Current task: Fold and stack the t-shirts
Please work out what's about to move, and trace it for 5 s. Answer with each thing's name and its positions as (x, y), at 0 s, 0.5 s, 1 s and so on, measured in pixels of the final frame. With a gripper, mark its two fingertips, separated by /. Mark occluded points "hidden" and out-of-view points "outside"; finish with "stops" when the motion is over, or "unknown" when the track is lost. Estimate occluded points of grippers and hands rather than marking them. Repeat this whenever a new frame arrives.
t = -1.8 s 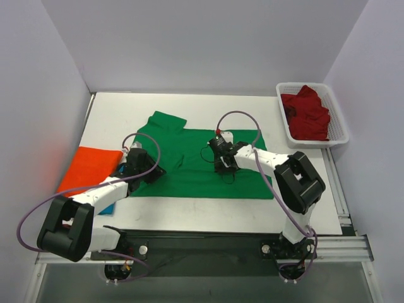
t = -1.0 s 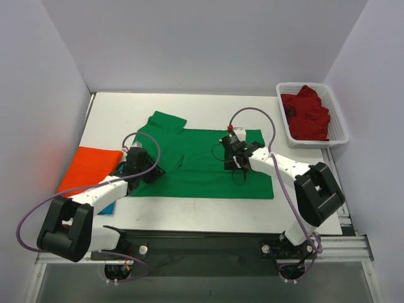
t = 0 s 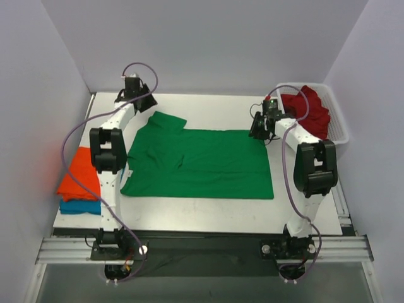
green t-shirt: (196, 160) (196, 160) (196, 160) (196, 160) (196, 160) (196, 159) (196, 158) (196, 160) (197, 167) (198, 170) (198, 172)
robot's left gripper: (149, 106)/(157, 102) (152, 114)/(160, 110) (161, 114)/(162, 113) (164, 114)/(165, 113) (166, 113)/(166, 113) (166, 108)/(167, 108) (163, 103)/(163, 103) (160, 112)/(160, 112) (151, 123)/(151, 123) (146, 136)/(146, 136) (143, 144)/(144, 143)
robot's right gripper: (250, 135)/(253, 136) (255, 132)/(258, 133) (257, 132)/(261, 133) (259, 130)/(264, 132) (258, 128)/(261, 130) (259, 130)/(259, 130) (260, 128)/(260, 128) (264, 131)/(264, 131) (267, 146)/(267, 146) (269, 152)/(269, 152) (269, 157)/(269, 157)

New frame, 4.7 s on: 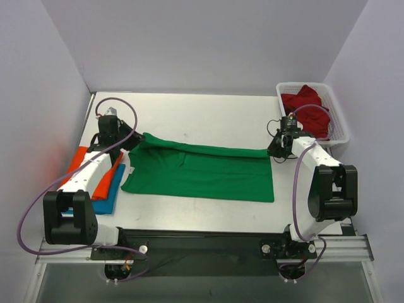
robot's left gripper: (143, 138)/(144, 137) (143, 147)/(143, 146) (140, 153)/(141, 152) (140, 162)/(141, 161) (141, 170)/(141, 170) (142, 183)/(142, 183) (142, 185)/(142, 184) (143, 183)/(145, 181) (139, 181)/(144, 175) (141, 175)/(145, 171) (151, 174)/(154, 171)
robot's right gripper: (269, 153)/(269, 153) (270, 159)/(270, 159) (271, 164)/(271, 164) (270, 169)/(271, 170) (268, 165)/(273, 169) (253, 158)/(258, 160) (253, 171)/(258, 173) (253, 172)/(258, 174) (223, 150)/(228, 151) (186, 158)/(190, 157) (183, 170)/(188, 169)

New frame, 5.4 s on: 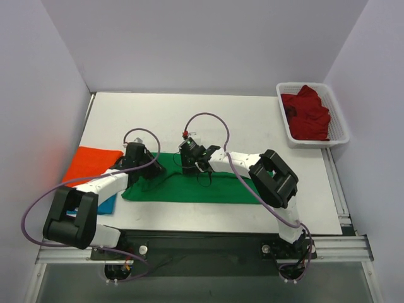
green t-shirt: (199, 177) (199, 178) (199, 179) (199, 174) (198, 169) (200, 170) (200, 169) (200, 165) (198, 158) stops
robot's left gripper: (162, 172)/(165, 169) (172, 169)/(175, 167) (171, 175)/(173, 174) (169, 171)/(171, 170) (185, 149)/(186, 148) (198, 137)/(212, 133) (174, 124)/(186, 119) (180, 129)/(185, 127) (181, 118)/(192, 112) (172, 133)/(179, 129) (157, 199)/(165, 195)
robot's right gripper: (184, 171)/(188, 170) (183, 171)/(188, 170) (199, 160)/(203, 160) (245, 175)/(250, 176) (223, 195)/(228, 196) (194, 200)/(199, 200) (214, 186)/(220, 187) (226, 193)/(233, 193) (228, 189)/(235, 189) (220, 201)/(227, 201) (221, 207)/(228, 207)

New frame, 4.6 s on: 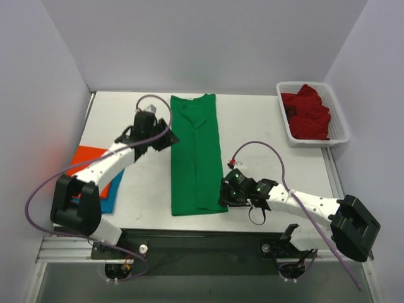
green t-shirt: (198, 157) (198, 157) (198, 157) (198, 157) (196, 159) (195, 160) (195, 160) (196, 160) (196, 168) (196, 157) (196, 148)
robot's left gripper: (172, 144)/(179, 140) (157, 200)/(165, 197) (166, 205)/(174, 202) (173, 206)/(174, 206) (171, 209)/(171, 209) (166, 212)/(171, 210) (166, 216)/(172, 215) (171, 217)/(174, 216) (172, 223)/(172, 223) (178, 197)/(178, 197) (181, 157)/(181, 157)
robot's right gripper: (219, 203)/(226, 203) (220, 207)/(227, 206) (219, 207)/(225, 206) (221, 207)/(223, 207) (225, 209)/(226, 209) (222, 212)/(229, 212) (223, 212)/(228, 213) (221, 212)/(223, 213) (221, 224)/(221, 224) (210, 192)/(210, 192) (213, 156)/(214, 156)

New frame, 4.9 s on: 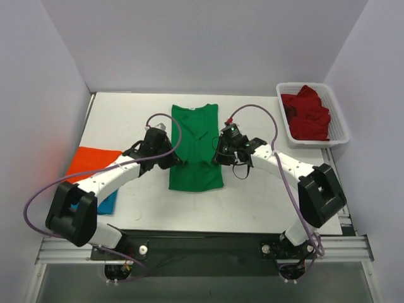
green t-shirt: (196, 149) (196, 143) (196, 142) (196, 141) (196, 141) (196, 142) (196, 145) (197, 161) (197, 175) stops
robot's left gripper: (181, 161)/(181, 161) (177, 145)/(177, 145) (177, 139)/(177, 139) (166, 141)/(174, 134) (190, 145)/(193, 143) (196, 144)/(199, 142) (195, 143)/(197, 141) (194, 162)/(197, 160) (184, 178)/(188, 176) (165, 184)/(173, 181) (165, 181)/(172, 178)
robot's right gripper: (213, 161)/(213, 161) (214, 142)/(214, 142) (216, 136)/(216, 136) (218, 132)/(225, 135) (217, 136)/(223, 139) (207, 152)/(213, 154) (206, 161)/(212, 163) (213, 180)/(218, 181) (220, 201)/(226, 202) (227, 198)/(233, 199) (228, 199)/(235, 200)

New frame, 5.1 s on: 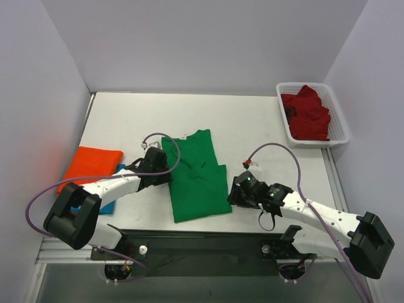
green t-shirt: (196, 177) (195, 177) (191, 176) (189, 175) (189, 175) (190, 176) (191, 177) (192, 177) (199, 188) (201, 189) (200, 179)
robot's left gripper: (165, 180)/(172, 177) (170, 176)/(173, 175) (165, 172)/(166, 171) (152, 178)/(162, 174) (148, 206)/(155, 200) (154, 219)/(161, 213) (162, 220)/(170, 214) (171, 219)/(171, 219) (181, 224)/(181, 224) (179, 215)/(179, 215) (174, 186)/(174, 186)
robot's right gripper: (228, 199)/(235, 200) (231, 204)/(237, 205) (229, 207)/(235, 208) (221, 209)/(227, 211) (215, 208)/(220, 211) (218, 211)/(218, 211) (220, 211)/(220, 211) (222, 211)/(222, 211) (228, 221)/(228, 221) (227, 212)/(228, 212) (228, 179)/(228, 179)

